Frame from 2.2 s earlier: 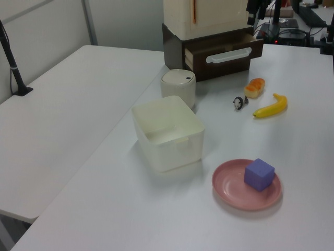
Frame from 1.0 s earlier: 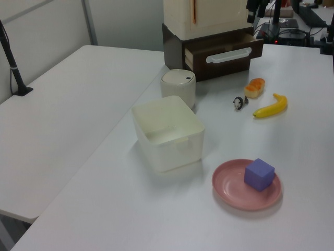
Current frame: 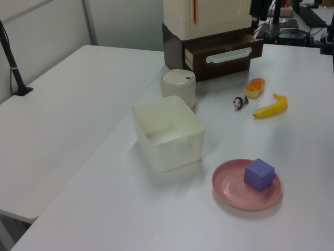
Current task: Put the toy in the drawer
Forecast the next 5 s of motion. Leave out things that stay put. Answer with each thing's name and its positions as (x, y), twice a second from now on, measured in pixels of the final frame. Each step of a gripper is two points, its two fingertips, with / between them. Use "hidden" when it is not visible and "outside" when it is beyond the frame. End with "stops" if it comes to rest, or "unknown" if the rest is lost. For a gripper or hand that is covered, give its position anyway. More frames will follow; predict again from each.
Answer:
gripper: (263, 21)/(254, 28) (263, 19)/(257, 27) (265, 22)/(263, 31) (263, 41)/(271, 51) (255, 61)/(270, 70) (250, 72)/(266, 80) (234, 83)/(246, 96) (229, 89)/(241, 102) (232, 99)/(243, 109) (236, 103)/(240, 107) (235, 101)/(238, 105)

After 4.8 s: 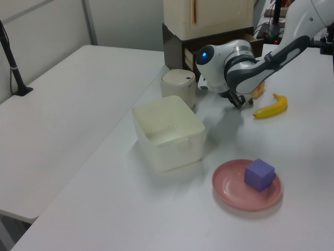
black and white animal toy: (245, 101) (242, 89) (241, 68) (241, 48) (238, 30) (238, 20) (236, 26) hidden hidden hidden hidden
gripper: (236, 103)/(239, 107) (233, 93)/(236, 98) (230, 66)/(231, 70) (232, 46)/(231, 50) (232, 26)/(229, 29) (234, 13)/(231, 16) (232, 20)/(229, 23) (235, 16)/(226, 27) (236, 14)/(226, 25) (248, 11)/(236, 20) (257, 7)/(246, 15)

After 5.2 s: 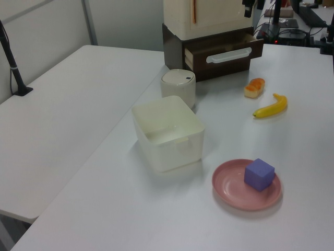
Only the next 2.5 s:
gripper: (259, 9)/(247, 17) (257, 18)/(247, 27) (261, 23)/(253, 32) (254, 22)/(243, 31) (247, 22)/(235, 30) (255, 26)/(243, 34)

